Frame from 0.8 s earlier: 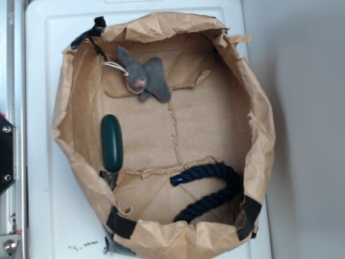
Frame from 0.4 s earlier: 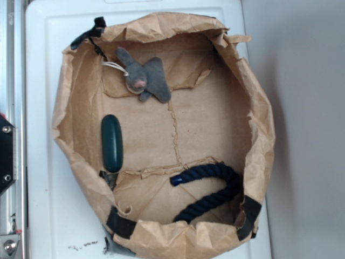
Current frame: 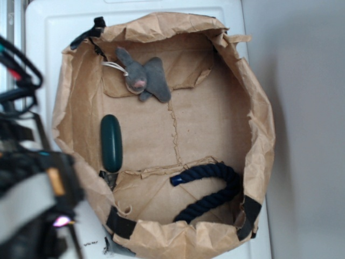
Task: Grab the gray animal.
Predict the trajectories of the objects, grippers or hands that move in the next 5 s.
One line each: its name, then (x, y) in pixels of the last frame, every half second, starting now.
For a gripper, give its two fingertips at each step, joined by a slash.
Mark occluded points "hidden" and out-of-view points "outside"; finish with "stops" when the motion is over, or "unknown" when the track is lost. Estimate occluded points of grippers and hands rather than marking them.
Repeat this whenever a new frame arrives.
black robot gripper: (57, 181)/(65, 254) (125, 122)/(118, 188) (122, 78)/(115, 143) (125, 64)/(121, 127) (128, 62)/(155, 105) (126, 61)/(181, 85) (119, 68)/(170, 91) (118, 70)/(168, 91) (122, 73)/(176, 88) (128, 73)/(184, 86) (131, 72)/(183, 84)

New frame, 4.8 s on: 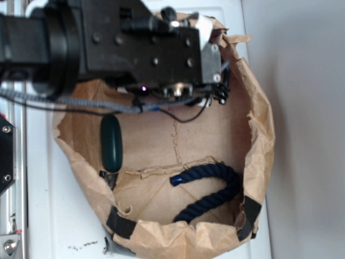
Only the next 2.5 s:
black robot gripper: (132, 71)/(188, 84) (130, 73)/(177, 85) (128, 76)/(166, 86) (126, 78)/(156, 87) (120, 78)/(149, 88) (113, 77)/(142, 88)

